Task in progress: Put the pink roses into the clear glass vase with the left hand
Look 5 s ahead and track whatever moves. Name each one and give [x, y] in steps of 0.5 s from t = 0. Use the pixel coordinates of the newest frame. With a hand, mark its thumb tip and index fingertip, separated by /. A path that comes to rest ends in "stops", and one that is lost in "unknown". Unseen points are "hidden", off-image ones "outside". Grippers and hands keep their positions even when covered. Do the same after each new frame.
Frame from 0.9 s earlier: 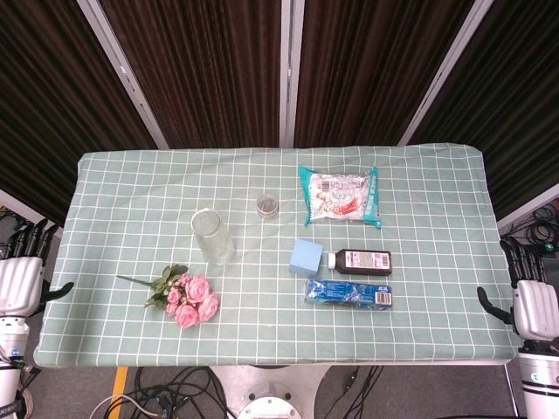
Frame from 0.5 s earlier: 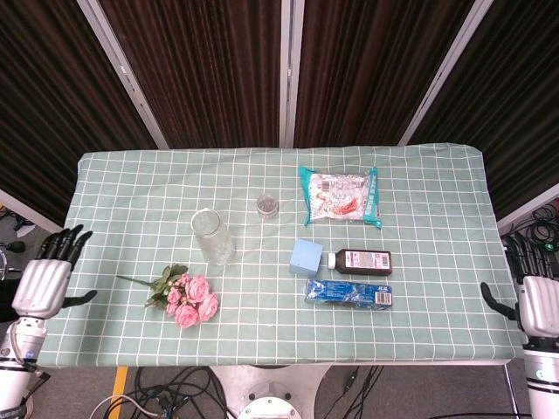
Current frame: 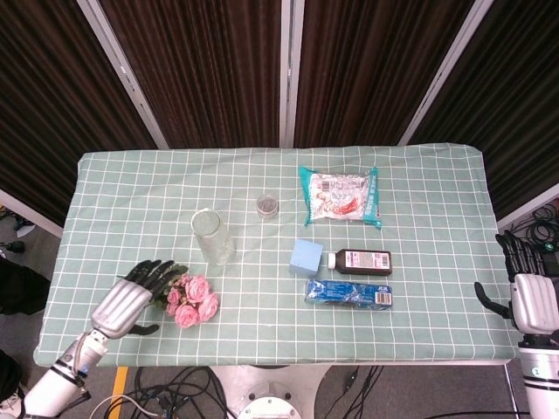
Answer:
pink rose bouquet: [181, 295] [181, 295] [180, 294] [177, 292] [167, 292] [129, 267] [58, 210] [45, 170] [84, 163] [120, 167] [153, 183]
left robot hand: [158, 327]/[186, 269] [189, 326]/[215, 276] [189, 328]/[215, 277] [188, 325]/[211, 286] [187, 312]/[202, 283] [152, 285]/[165, 255] [91, 229]/[92, 194] [66, 193]/[46, 153] [86, 158]/[60, 130] [116, 148]/[89, 126] [154, 172]/[137, 145]
right robot hand: [478, 284]/[498, 236] [483, 287]/[505, 240] [483, 289]/[505, 242] [484, 290]/[507, 243] [486, 291]/[508, 244] [490, 291]/[513, 244] [488, 289]/[512, 242] [485, 287]/[508, 243] [481, 287]/[501, 242] stops

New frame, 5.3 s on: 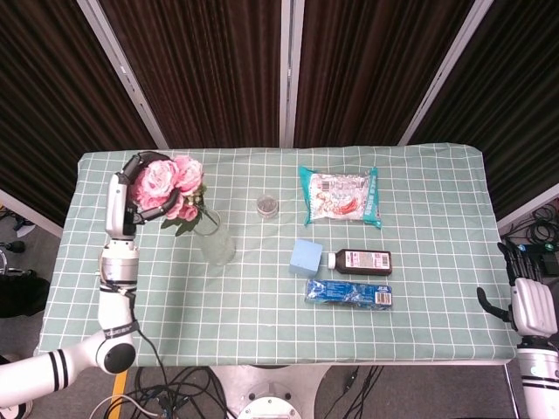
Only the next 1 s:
pink rose bouquet: [172, 193] [202, 208] [200, 209]
left robot hand: [176, 190]/[169, 158] [176, 209]/[134, 137] [98, 225]/[36, 167]

